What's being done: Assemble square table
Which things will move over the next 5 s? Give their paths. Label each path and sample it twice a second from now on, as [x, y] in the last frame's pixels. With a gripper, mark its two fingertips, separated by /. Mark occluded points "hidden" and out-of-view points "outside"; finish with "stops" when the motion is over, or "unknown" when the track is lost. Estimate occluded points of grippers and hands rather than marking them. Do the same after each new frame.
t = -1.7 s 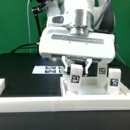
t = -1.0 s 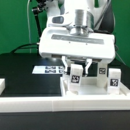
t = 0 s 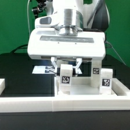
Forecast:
white table leg: [66, 80] [63, 80] [62, 80] [62, 80] [62, 80] [62, 80] [62, 80] [65, 80] [66, 80] [67, 80] [70, 80]
white square tabletop with attached legs: [83, 90] [83, 90] [83, 90] [83, 90] [83, 90] [83, 90] [83, 90] [83, 89] [84, 89] [84, 89] [86, 88]
gripper: [60, 75]/[71, 75] [53, 74]/[77, 75] [52, 74]/[78, 76] [51, 72]/[77, 74] [48, 67]/[74, 69] [50, 71]/[76, 70] [52, 73]/[77, 71] [53, 74]/[77, 72] [59, 74]/[71, 73] [60, 74]/[71, 74] [63, 73]/[71, 75]

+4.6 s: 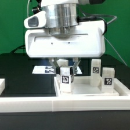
white table leg: [67, 80] [71, 80] [75, 80] [75, 80] [75, 80] stops
white square tabletop with attached legs: [84, 89] [86, 88] [87, 88] stops
gripper: [60, 74]/[70, 74] [64, 73]/[71, 75] [68, 73]/[73, 76] [68, 73]/[74, 76] [65, 73]/[83, 76] [64, 74]/[88, 75] [63, 75]/[88, 74] [69, 75]/[81, 74] [68, 75]/[79, 74] [68, 74]/[77, 76] [71, 74]/[76, 77]

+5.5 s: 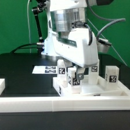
gripper: [71, 73]/[78, 78] [68, 73]/[86, 77] [64, 74]/[88, 76] [62, 76]/[87, 75] [67, 76]/[81, 75] [69, 76]/[80, 76] [69, 75]/[79, 77] [70, 75]/[76, 78] [69, 75]/[80, 78] [64, 76]/[86, 78] [64, 77]/[89, 77]

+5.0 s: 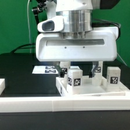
white square tabletop with attached legs: [89, 88] [89, 88] [89, 88] [89, 88] [90, 89] [91, 89] stops
gripper: [64, 77]/[89, 77] [64, 78]/[88, 76] [67, 78]/[81, 76] [69, 77]/[80, 76] [70, 76]/[80, 77] [71, 76]/[79, 78] [70, 75]/[81, 79] [68, 75]/[89, 79] [67, 76]/[91, 78] [67, 77]/[91, 76] [65, 79]/[85, 75]

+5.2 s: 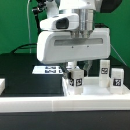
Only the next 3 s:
white table leg: [76, 82] [75, 82] [75, 82] [73, 82] [71, 81] [66, 79] [67, 79]
white square tabletop with attached legs: [92, 90] [92, 90] [92, 89] [91, 89] [89, 89] [86, 88] [87, 88]
gripper: [69, 78]/[82, 76] [70, 78]/[80, 77] [70, 77]/[81, 78] [69, 77]/[79, 78] [64, 75]/[74, 77] [61, 74]/[69, 76] [64, 69]/[82, 73]

